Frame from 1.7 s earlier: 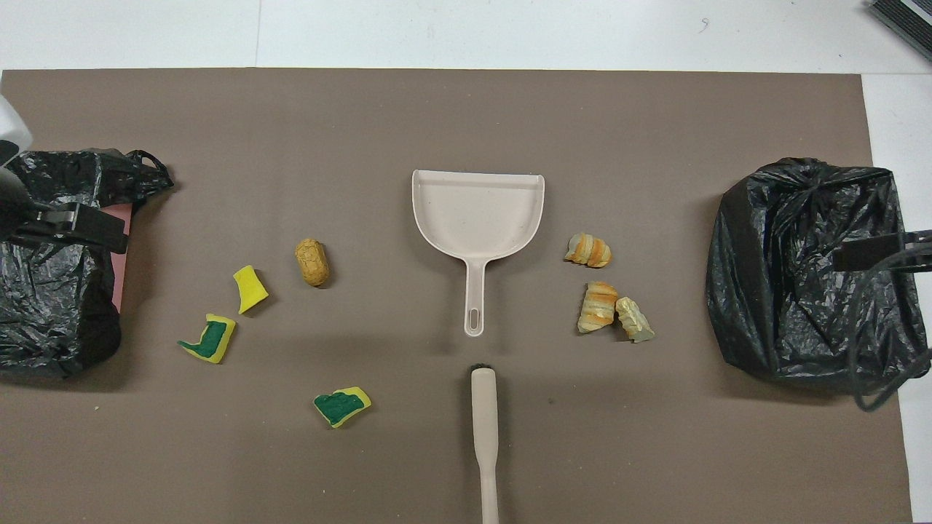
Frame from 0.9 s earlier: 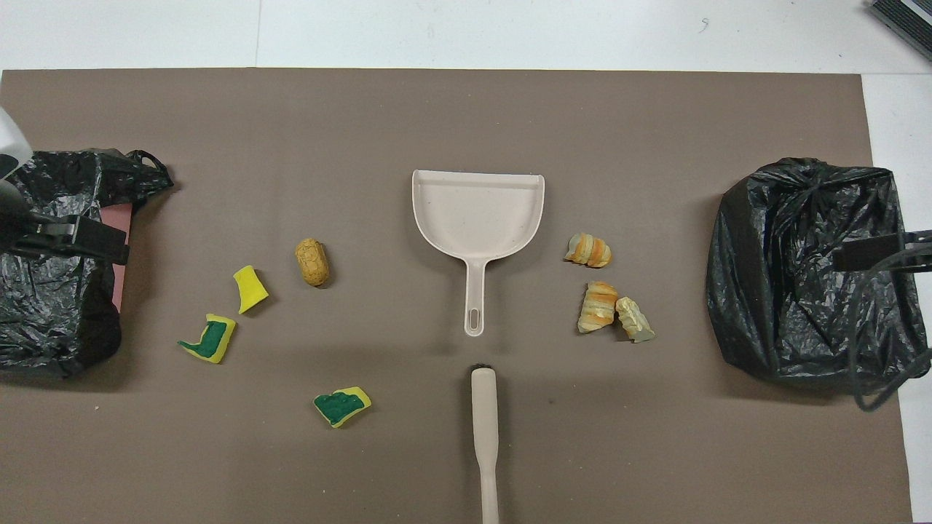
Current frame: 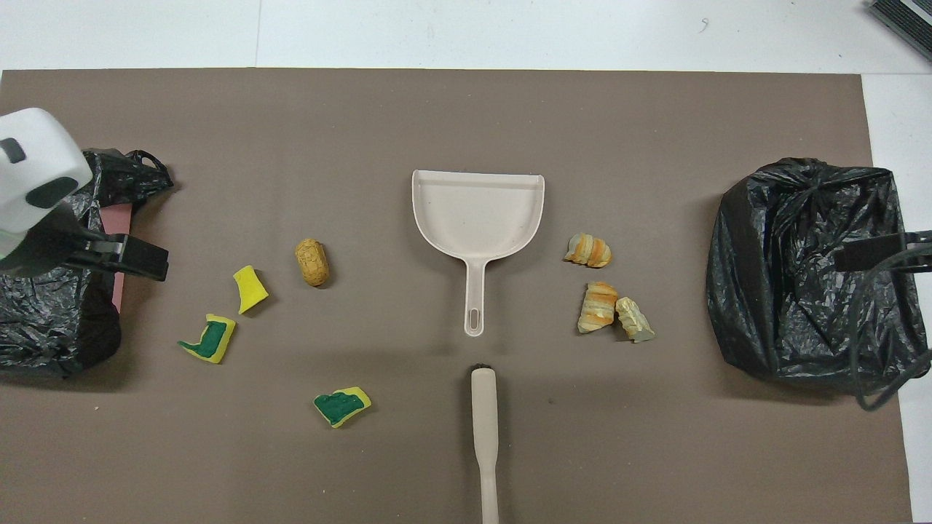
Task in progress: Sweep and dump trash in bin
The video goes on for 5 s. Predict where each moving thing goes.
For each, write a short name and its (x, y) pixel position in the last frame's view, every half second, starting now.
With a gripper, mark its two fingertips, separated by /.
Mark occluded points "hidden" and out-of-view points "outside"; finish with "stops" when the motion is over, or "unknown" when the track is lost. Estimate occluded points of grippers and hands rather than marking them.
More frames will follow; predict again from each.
beige hand brush: (486, 451) (486, 451) (486, 451) (486, 451) (486, 451) (489, 452) (471, 437) (448, 419) (340, 382) (255, 354) (193, 356)
robot's left gripper: (168, 272)/(89, 262) (292, 314)/(227, 296) (400, 373)/(343, 355) (483, 435)/(429, 417) (507, 481)/(453, 463) (506, 486)/(468, 475) (481, 467)/(465, 464) (414, 445)/(396, 446) (327, 393)/(310, 398) (229, 363)/(212, 369) (180, 379)/(163, 384)
robot's right gripper: (929, 256)/(843, 259) (929, 256)/(843, 259) (929, 264)/(842, 268) (878, 285)/(799, 292) (831, 292)/(758, 301) (819, 301)/(748, 310) (813, 293)/(743, 303) (707, 289)/(638, 291) (553, 291)/(494, 285) (496, 307)/(442, 303) (495, 304)/(445, 300)

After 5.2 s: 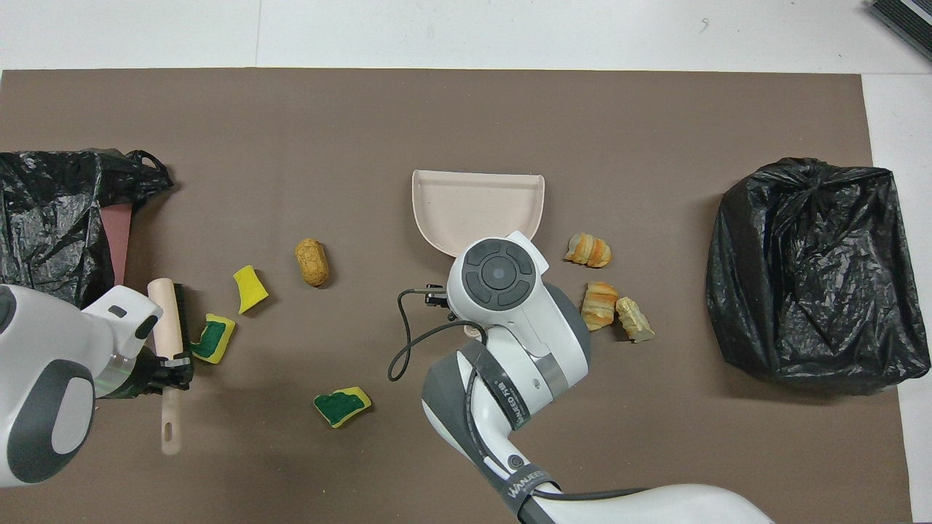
beige dustpan: (478, 229) (483, 216) (491, 214) (492, 283) (480, 327) (464, 330) stops
beige hand brush: (169, 361) (248, 341) (282, 345) (307, 353) (303, 338) (284, 298) (338, 326) (391, 356) (384, 395) (326, 434) (318, 470)
small yellow sponge piece: (250, 288) (284, 278) (317, 285) (365, 295) (395, 301) (398, 304) (414, 318) (442, 335) (454, 343) stops
notched yellow-green sponge piece: (210, 339) (277, 325) (308, 327) (345, 337) (368, 344) (370, 344) (377, 346) (412, 358) (409, 370) (389, 374) (389, 374)
brown nugget: (312, 262) (312, 262) (329, 259) (334, 257) (338, 256) (347, 258) (387, 269) (445, 293) (472, 307) stops
robot's left gripper: (194, 376)/(177, 381) (259, 360)/(243, 361) (334, 379)/(319, 378) (349, 387)/(333, 388) (314, 359)/(298, 361) (284, 313)/(268, 312) (345, 350)/(331, 346) (428, 392)/(413, 392) (392, 406)/(376, 410) (348, 441)/(333, 450) (345, 490)/(331, 502)
robot's right gripper: (490, 300)/(458, 297) (515, 280)/(497, 283) (571, 294)/(558, 309) (578, 322)/(574, 340) (561, 334)/(557, 353) (546, 338)/(541, 356) stops

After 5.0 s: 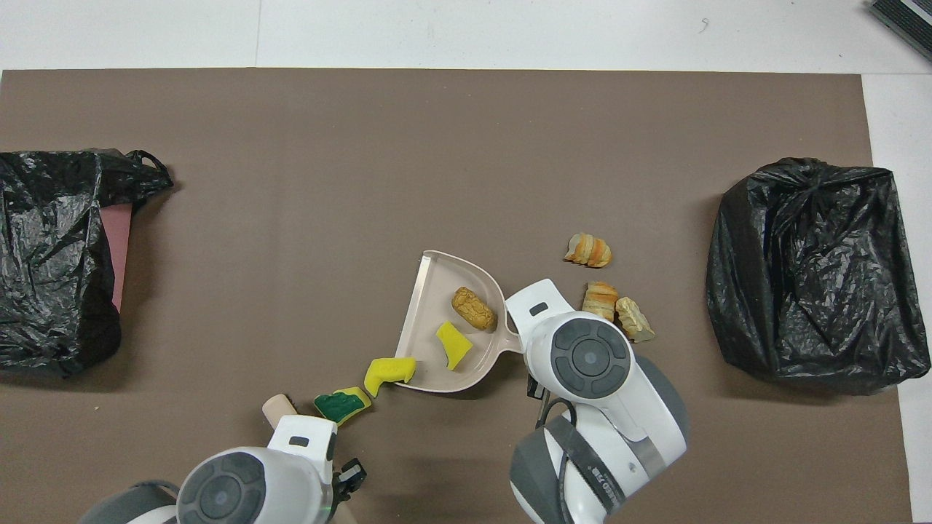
beige dustpan: (465, 325) (465, 325) (465, 325) (465, 325) (465, 325) (478, 315) (566, 258) (670, 233) (874, 279) (903, 290) (913, 303)
beige hand brush: (317, 470) (351, 462) (372, 421) (396, 395) (386, 378) (364, 368) (388, 386) (416, 410) (421, 424) stops
small yellow sponge piece: (453, 344) (453, 344) (453, 344) (461, 340) (467, 338) (480, 327) (568, 273) (672, 251) (880, 288) (906, 298) (911, 308)
notched yellow-green sponge piece: (389, 374) (389, 374) (413, 371) (443, 364) (459, 360) (469, 349) (554, 297) (658, 277) (865, 318) (891, 333) (894, 354)
green-topped yellow sponge piece: (342, 406) (345, 400) (379, 364) (416, 344) (431, 342) (441, 332) (521, 275) (622, 253) (822, 291) (837, 303) (811, 321)
brown nugget: (473, 309) (473, 309) (473, 309) (475, 307) (476, 306) (489, 297) (577, 239) (683, 216) (882, 253) (893, 271) (851, 303)
robot's left gripper: (344, 490)/(330, 501) (372, 477)/(359, 488) (395, 426)/(381, 433) (422, 409)/(407, 410) (400, 396)/(385, 398) (380, 386)/(365, 389) (402, 402)/(387, 405) (438, 440)/(423, 442) (435, 444)/(418, 447) (439, 399)/(385, 414) (371, 319)/(310, 328)
robot's right gripper: (544, 338)/(539, 356) (544, 339)/(539, 357) (544, 339)/(539, 357) (544, 339)/(539, 357) (544, 339)/(539, 357) (555, 332)/(550, 350) (657, 280)/(650, 300) (865, 264)/(857, 285) outside outside outside

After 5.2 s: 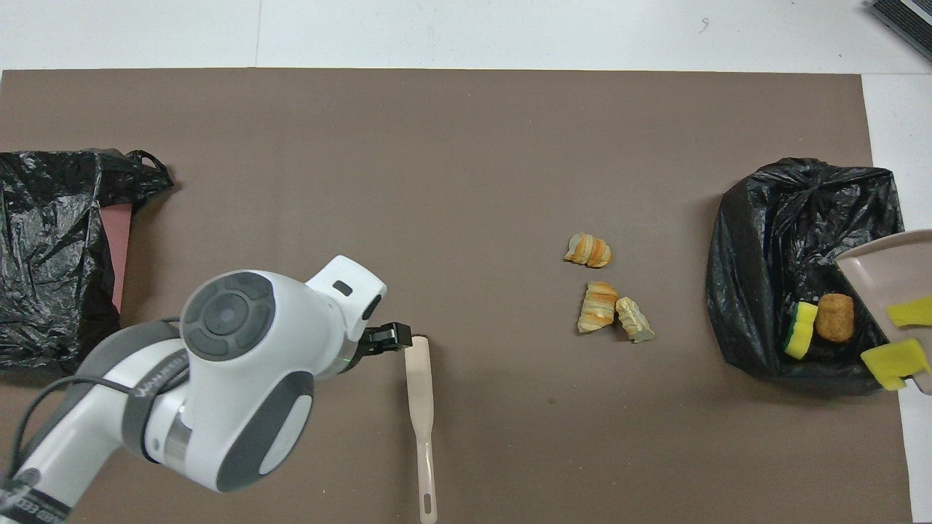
beige dustpan: (917, 309) (919, 294) (920, 280) (915, 306) (804, 268) (653, 228) (533, 208) (435, 190) (419, 187) stops
small yellow sponge piece: (913, 311) (887, 304) (861, 297) (854, 272) hidden hidden (853, 268) stops
notched yellow-green sponge piece: (896, 362) (879, 339) (863, 316) hidden hidden hidden (861, 314) stops
robot's left gripper: (330, 293)/(269, 299) (237, 259)/(173, 258) (170, 248)/(103, 248) (140, 250)/(66, 249) (112, 256)/(35, 257) (103, 268)/(25, 259) (104, 276)/(26, 269) (95, 290)/(16, 285) stops
robot's right gripper: outside outside outside outside outside/(917, 340) (696, 309)/(673, 318) (500, 273)/(479, 276) (432, 251)/(414, 252) (436, 250)/(409, 250) (458, 287)/(396, 289) (463, 420)/(401, 430)

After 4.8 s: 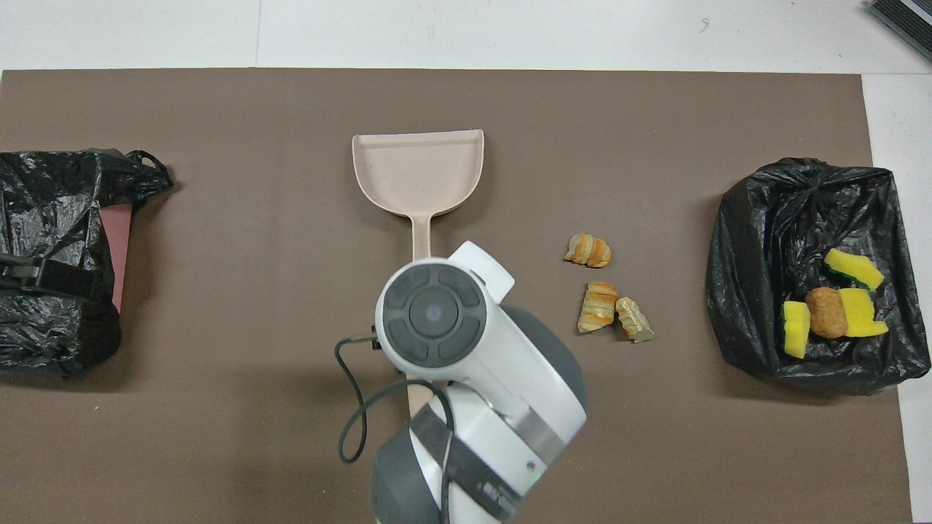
beige dustpan: (419, 188) (419, 188) (419, 188) (419, 188) (419, 188) (419, 188) (419, 188) (419, 188) (421, 188) (393, 203) (372, 283)
beige hand brush: (422, 424) (422, 424) (422, 424) (422, 423) (434, 416) (538, 366) (629, 356) (670, 355) (615, 369) (605, 348) (666, 308)
orange-striped croissant piece: (597, 307) (597, 307) (597, 307) (597, 307) (597, 307) (597, 307) (597, 307) (597, 307) (560, 300) (536, 295) (536, 295)
pale bread piece: (633, 320) (633, 320) (633, 320) (633, 320) (633, 320) (633, 320) (633, 320) (632, 320) (583, 323) (562, 323) (562, 323)
robot's left gripper: (92, 290)/(14, 285) (92, 290)/(14, 285) (92, 290)/(14, 285) (116, 292)/(37, 283) (199, 257)/(127, 242) (338, 241)/(275, 233) (430, 230)/(374, 230) (449, 243)/(403, 243) (423, 246)/(405, 244) (359, 274)/(342, 265) (319, 339)/(306, 325)
robot's right gripper: (470, 385)/(407, 393) (462, 448)/(406, 458) (458, 463)/(404, 473) (440, 464)/(422, 467) (450, 453)/(435, 456) (550, 409)/(533, 410) (651, 385)/(634, 384) (683, 397)/(667, 397) (624, 409)/(608, 410) (628, 387)/(612, 389) (703, 339)/(688, 347)

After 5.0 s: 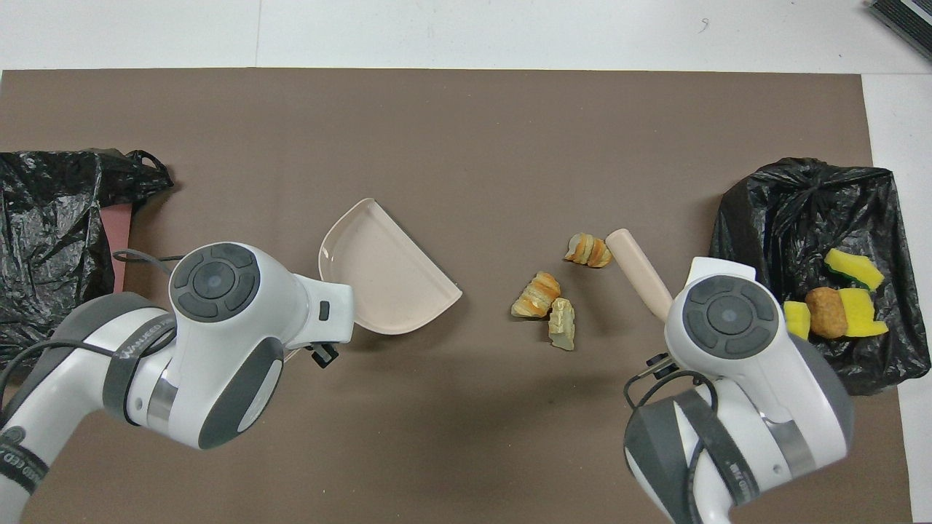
beige dustpan: (371, 282) (383, 315) (400, 321) (428, 323) (435, 322) (436, 310) (391, 280) (342, 251) (215, 241) (20, 256) (1, 255)
beige hand brush: (666, 309) (674, 268) (654, 280) (592, 318) (512, 351) (511, 352) (513, 380) (513, 408) (489, 424) (478, 429) (479, 431)
small striped croissant: (587, 250) (587, 250) (587, 250) (540, 271) (467, 295) (442, 280) (400, 250) (353, 221) (232, 209) (33, 218) hidden
orange-striped croissant piece: (536, 295) (536, 295) (536, 295) (522, 307) (450, 329) (427, 321) (383, 292) (334, 264) (209, 255) (9, 269) hidden
pale bread piece: (562, 323) (562, 323) (562, 323) (551, 323) (484, 353) (475, 338) (431, 312) (382, 286) (255, 281) (44, 307) hidden
robot's left gripper: (319, 339)/(306, 324) (317, 357)/(310, 340) (345, 357)/(339, 339) (366, 354)/(361, 336) (369, 351)/(364, 333) (369, 341)/(364, 324) (301, 304)/(297, 286) (209, 268)/(206, 248) (77, 265)/(74, 245) outside outside
robot's right gripper: (702, 341)/(687, 349) (705, 294)/(691, 303) (666, 318)/(652, 325) (612, 355)/(599, 361) (519, 397)/(505, 401) (542, 398)/(526, 400) (568, 435)/(551, 436) (500, 470)/(484, 471) (485, 477)/(470, 478) (498, 473)/(464, 475) (521, 412)/(464, 409)

